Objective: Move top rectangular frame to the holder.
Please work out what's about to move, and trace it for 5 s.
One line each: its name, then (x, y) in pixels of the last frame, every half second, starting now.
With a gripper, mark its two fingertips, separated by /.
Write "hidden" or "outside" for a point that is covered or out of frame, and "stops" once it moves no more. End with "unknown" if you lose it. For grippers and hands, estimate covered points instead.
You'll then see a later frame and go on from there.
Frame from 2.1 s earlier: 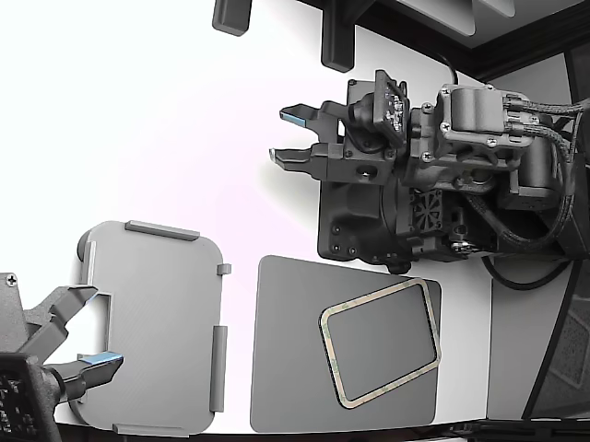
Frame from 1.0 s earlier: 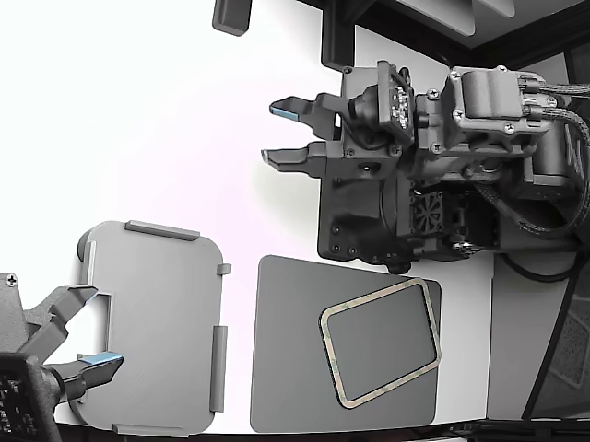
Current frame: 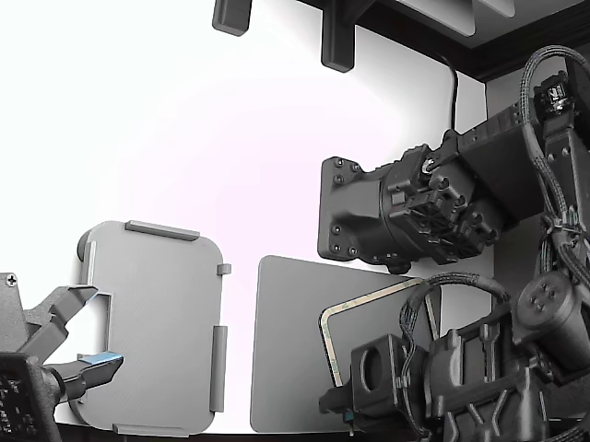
thin rectangular frame: (383, 341) (383, 341) (383, 341) (383, 341) (383, 341) (382, 341) (381, 342) (378, 349) (362, 397) (312, 413) (249, 379)
right gripper: (321, 405)/(349, 432) (336, 404)/(353, 419) (332, 385)/(349, 397) (329, 380)/(347, 388) (328, 382)/(347, 384) (329, 381)/(344, 382) (330, 379)/(341, 380) (328, 379)/(336, 381) (312, 381)/(319, 385) (286, 340)/(289, 348) (247, 276)/(247, 286)

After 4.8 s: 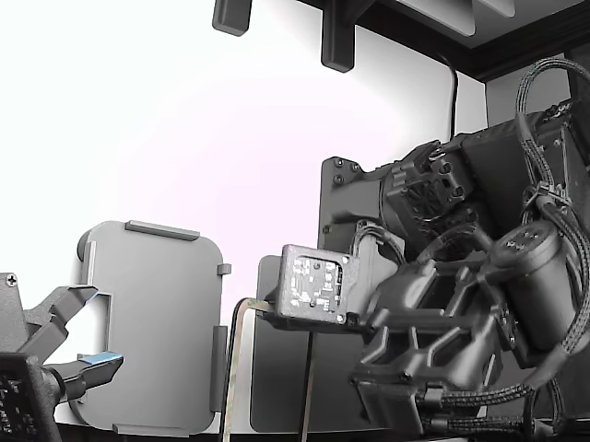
thin rectangular frame: (269, 405) (218, 341) (172, 331) (163, 333) (163, 329) stops
right gripper: (267, 302)/(267, 312) (218, 238)/(217, 248) (169, 228)/(168, 238) (157, 232)/(156, 242) (158, 230)/(157, 239) (155, 229)/(154, 239) stops

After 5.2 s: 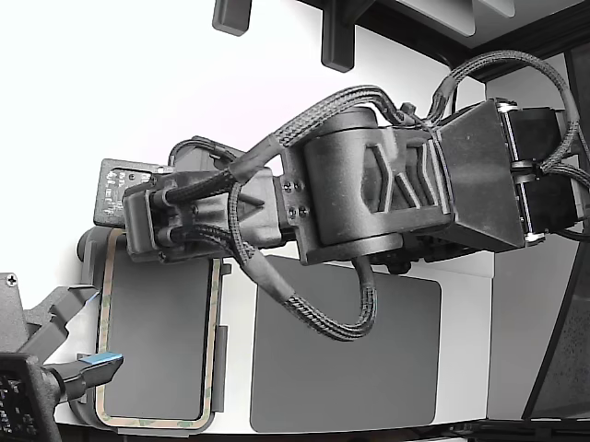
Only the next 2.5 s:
right gripper: (151, 231)/(150, 240) (164, 214)/(161, 241) (220, 159)/(211, 193) (276, 104)/(261, 146) (287, 105)/(273, 145) (286, 107)/(273, 146)

